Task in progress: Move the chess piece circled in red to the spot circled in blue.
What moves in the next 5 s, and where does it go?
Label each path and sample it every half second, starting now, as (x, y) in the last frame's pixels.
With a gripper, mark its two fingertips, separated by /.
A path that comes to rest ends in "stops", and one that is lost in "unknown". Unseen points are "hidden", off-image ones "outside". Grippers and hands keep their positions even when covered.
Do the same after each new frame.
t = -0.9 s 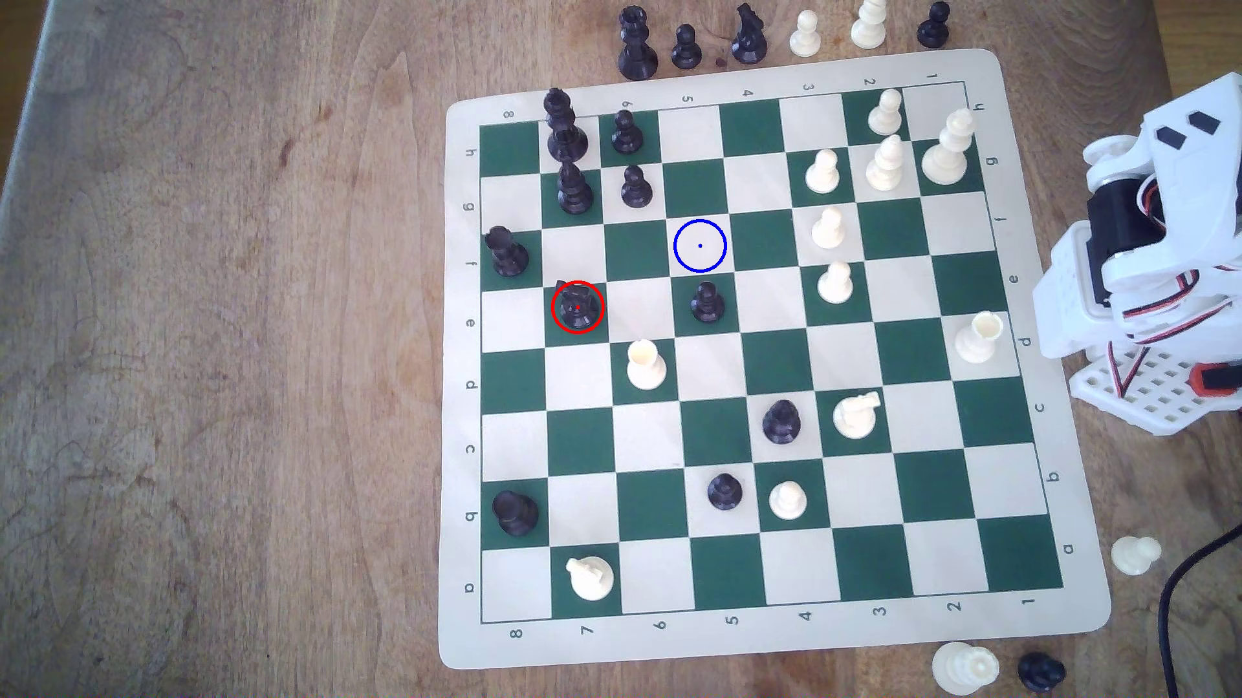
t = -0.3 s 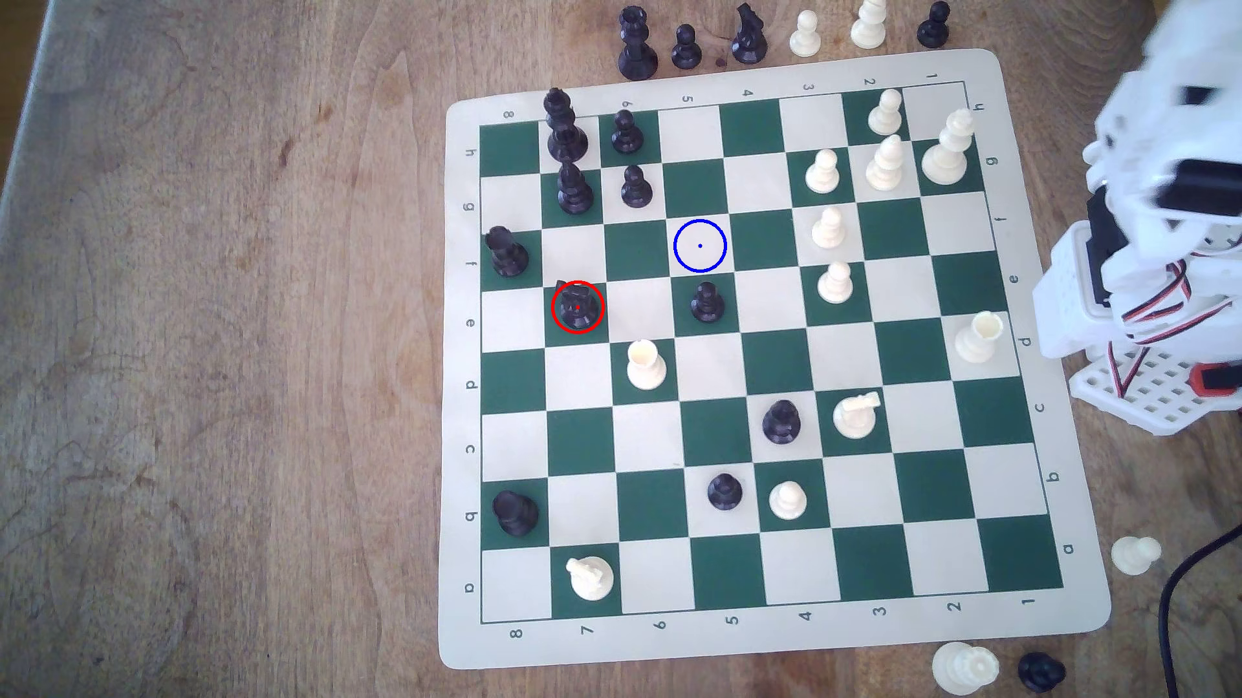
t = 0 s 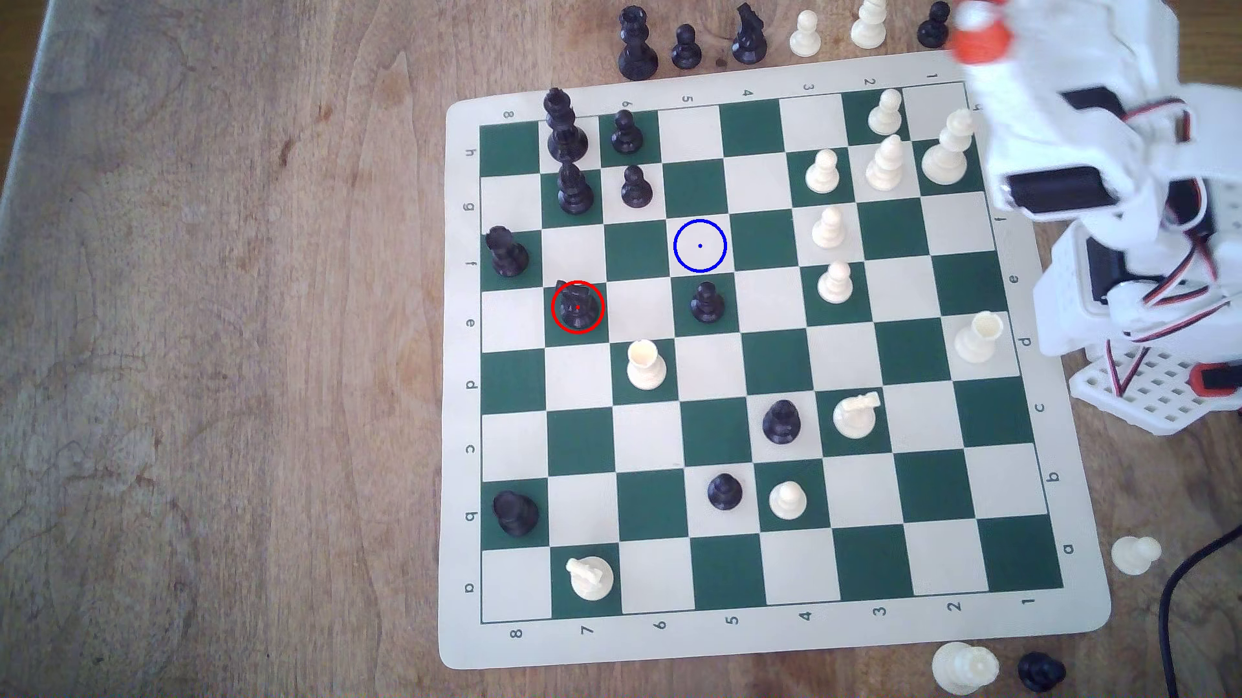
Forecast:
gripper: (931, 35)/(931, 34) (775, 81)/(775, 80) (710, 129)/(710, 128) (589, 195)/(589, 194) (571, 279)/(574, 262) (571, 291)/(575, 264) (578, 307)/(581, 280) (570, 305)/(573, 276) (557, 307)/(560, 281) (563, 322)/(564, 302) (569, 322)/(570, 317)

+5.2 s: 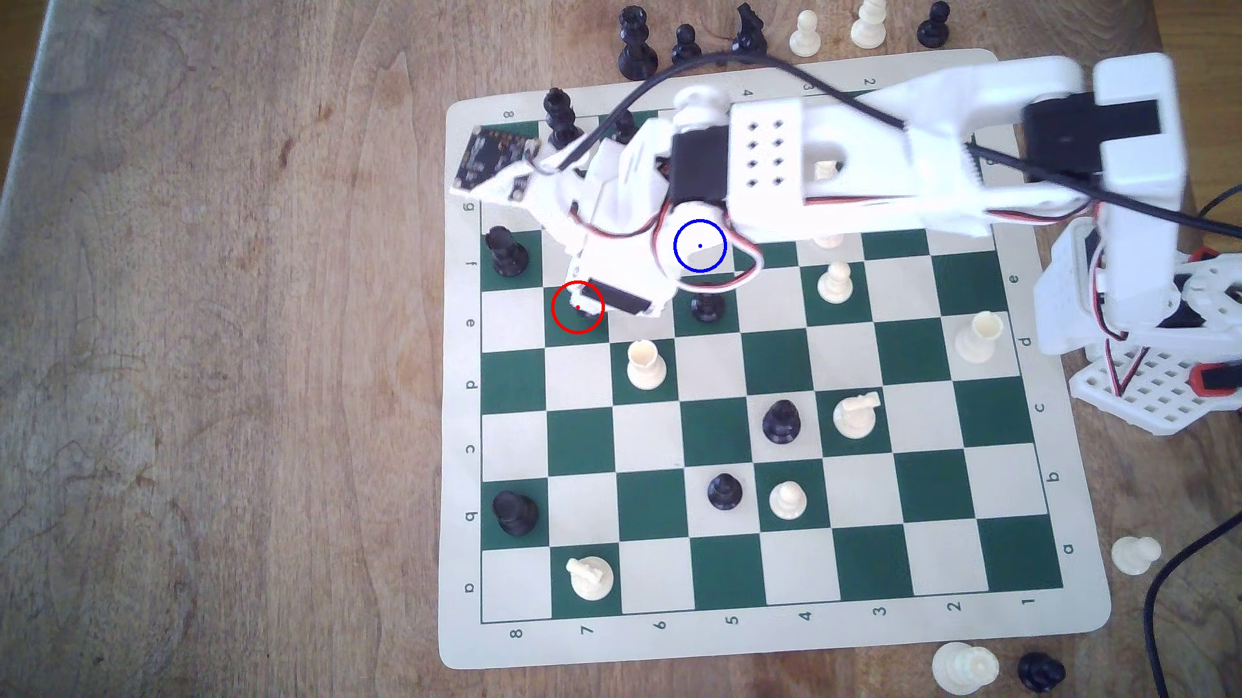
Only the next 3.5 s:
black knight: hidden (654, 240) (702, 220) (700, 218) (699, 229) stops
gripper: (576, 311)/(577, 306) (640, 250)/(641, 245) (686, 223)/(687, 218) (681, 231)/(682, 226) (677, 249)/(678, 244) (683, 244)/(684, 239) (689, 247)/(698, 198) (709, 238)/(718, 184)

